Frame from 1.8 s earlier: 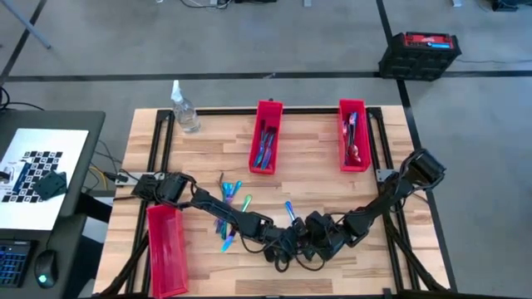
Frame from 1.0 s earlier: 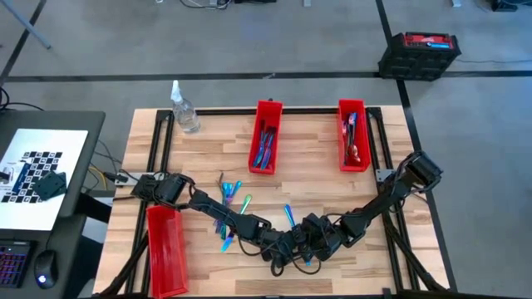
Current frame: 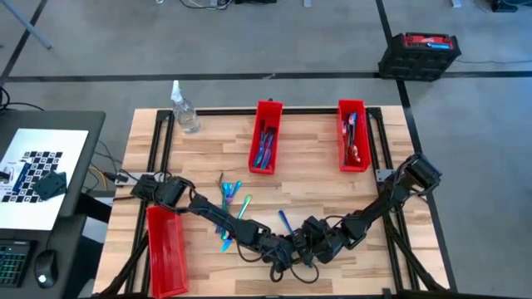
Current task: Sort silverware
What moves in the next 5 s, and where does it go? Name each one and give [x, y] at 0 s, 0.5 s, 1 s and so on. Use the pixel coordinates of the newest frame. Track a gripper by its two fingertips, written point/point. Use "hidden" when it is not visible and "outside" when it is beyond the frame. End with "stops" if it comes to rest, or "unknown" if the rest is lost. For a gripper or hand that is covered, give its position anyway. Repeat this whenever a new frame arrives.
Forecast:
iridescent table knife: [296, 239] [295, 243] [297, 240] [297, 237] [297, 237] [297, 238] [295, 240] [299, 237] [303, 234] [308, 232] [310, 232]
left gripper: [292, 251]/[295, 243] [291, 252]/[295, 244] [295, 251]/[299, 243] [298, 250]/[302, 243] [298, 250]/[302, 243] [298, 250]/[302, 243] [295, 252]/[299, 244] [296, 248]/[301, 241] [297, 245]/[302, 238] [298, 242]/[303, 235] [302, 242]/[307, 236]
right gripper: [300, 249]/[297, 239] [300, 252]/[298, 243] [302, 250]/[300, 242] [308, 252]/[305, 243] [308, 253]/[306, 244] [303, 252]/[301, 243] [300, 253]/[298, 244] [302, 251]/[301, 242] [305, 249]/[304, 240] [307, 248]/[308, 238] [309, 246]/[310, 237]

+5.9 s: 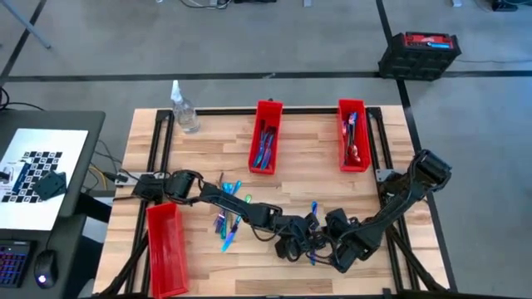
right gripper: [313, 244]/[315, 234] [311, 243]/[312, 234] [309, 242]/[310, 233] [308, 244]/[310, 235] [308, 246]/[310, 238] [308, 248]/[310, 239] [316, 252]/[317, 243] [312, 252]/[313, 245] [308, 253]/[309, 246] [306, 255]/[308, 249] [301, 257]/[304, 250]

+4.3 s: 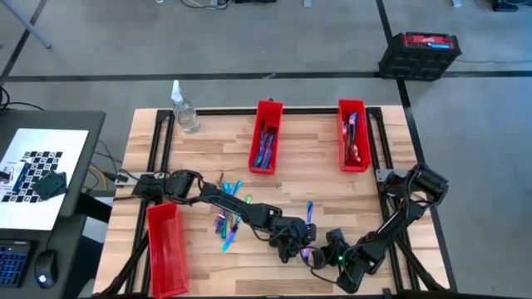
iridescent table knife: [308, 233] [311, 235] [311, 235] [311, 235] [311, 235] [312, 234] [313, 231] [313, 229] [313, 229] [307, 227] [300, 225]
left gripper: [304, 246]/[308, 239] [304, 246]/[308, 239] [304, 246]/[308, 239] [304, 246]/[308, 239] [304, 246]/[308, 239] [303, 245]/[308, 238] [300, 240]/[306, 230] [295, 234]/[299, 219] [292, 234]/[294, 220] [295, 240]/[296, 226] [295, 240]/[295, 226]
right gripper: [309, 254]/[311, 248] [301, 257]/[303, 250] [302, 257]/[304, 249] [301, 256]/[303, 248] [301, 256]/[303, 249] [301, 257]/[304, 249] [306, 251]/[309, 243] [313, 239]/[316, 230] [311, 234]/[315, 225] [304, 232]/[306, 222] [299, 227]/[299, 217]

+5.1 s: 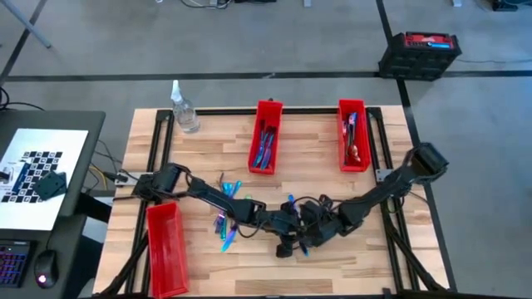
left gripper: [295, 239]/[295, 226] [289, 242]/[292, 228] [283, 245]/[289, 231] [279, 245]/[286, 230] [283, 236]/[289, 221] [288, 234]/[291, 219] [290, 235]/[296, 219] [293, 235]/[301, 219] [296, 229]/[305, 214] [296, 220]/[307, 208] [297, 219]/[308, 209]
right gripper: [298, 226]/[298, 216] [301, 229]/[301, 219] [303, 232]/[305, 222] [306, 233]/[309, 223] [312, 228]/[315, 218] [317, 227]/[319, 217] [318, 223]/[320, 212] [319, 218]/[320, 208] [320, 217]/[322, 206] [313, 226]/[315, 215] [306, 227]/[309, 217]

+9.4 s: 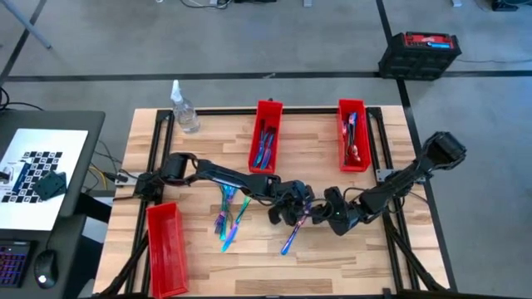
iridescent table knife: [298, 227] [305, 228] [312, 230] [313, 230] [315, 230] [316, 228] [315, 228] [315, 231] [320, 231] [305, 208] [277, 154]
left gripper: [299, 218]/[308, 208] [301, 220]/[308, 213] [302, 223]/[308, 217] [304, 222]/[310, 216] [306, 222]/[311, 217] [307, 221]/[312, 216] [307, 220]/[312, 215] [306, 222]/[312, 215] [300, 224]/[310, 211] [276, 217]/[284, 199] [240, 211]/[243, 195]
right gripper: [307, 219]/[308, 210] [306, 220]/[307, 211] [305, 221]/[305, 211] [306, 220]/[306, 210] [308, 220]/[308, 210] [310, 222]/[310, 212] [310, 223]/[312, 213] [310, 223]/[312, 217] [309, 221]/[313, 217] [295, 199]/[299, 195] [273, 147]/[276, 143]

